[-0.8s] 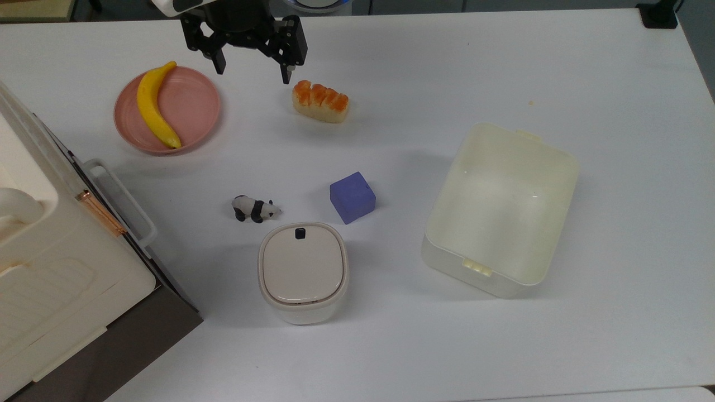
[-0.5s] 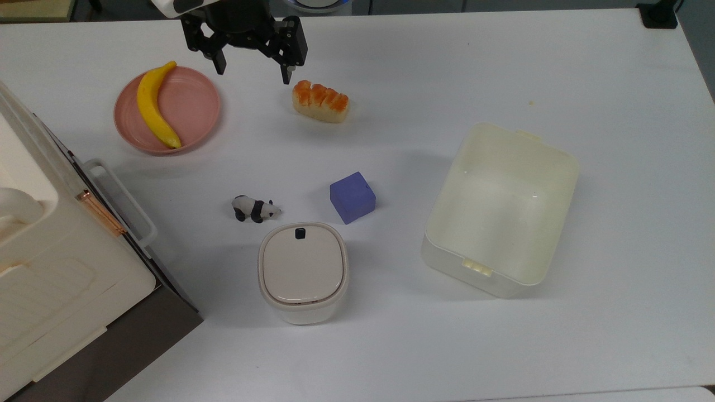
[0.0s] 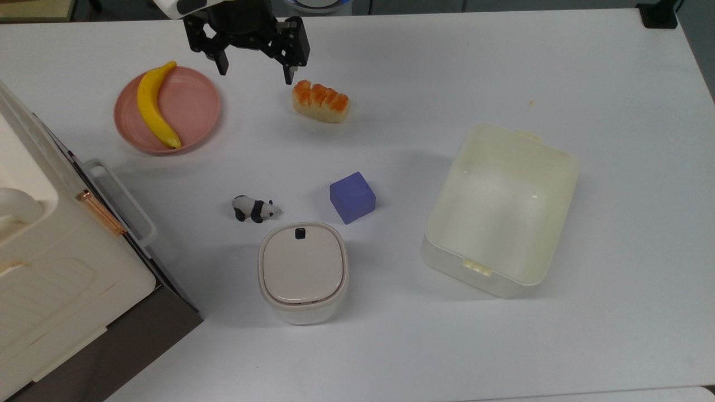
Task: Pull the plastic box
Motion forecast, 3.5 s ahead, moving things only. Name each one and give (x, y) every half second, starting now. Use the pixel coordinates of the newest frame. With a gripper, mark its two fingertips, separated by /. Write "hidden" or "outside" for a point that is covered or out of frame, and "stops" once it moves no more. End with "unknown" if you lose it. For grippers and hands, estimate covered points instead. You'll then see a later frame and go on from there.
translucent plastic box: (500, 211) (500, 211) (500, 211) (500, 211) (496, 209) (481, 202) (468, 194) (467, 194)
gripper: (227, 71)/(287, 80) (256, 95)/(317, 98) (372, 150)/(427, 128) (457, 187)/(494, 154) (464, 207)/(494, 174) (433, 169)/(461, 133) (418, 161)/(450, 127) (367, 117)/(419, 94)

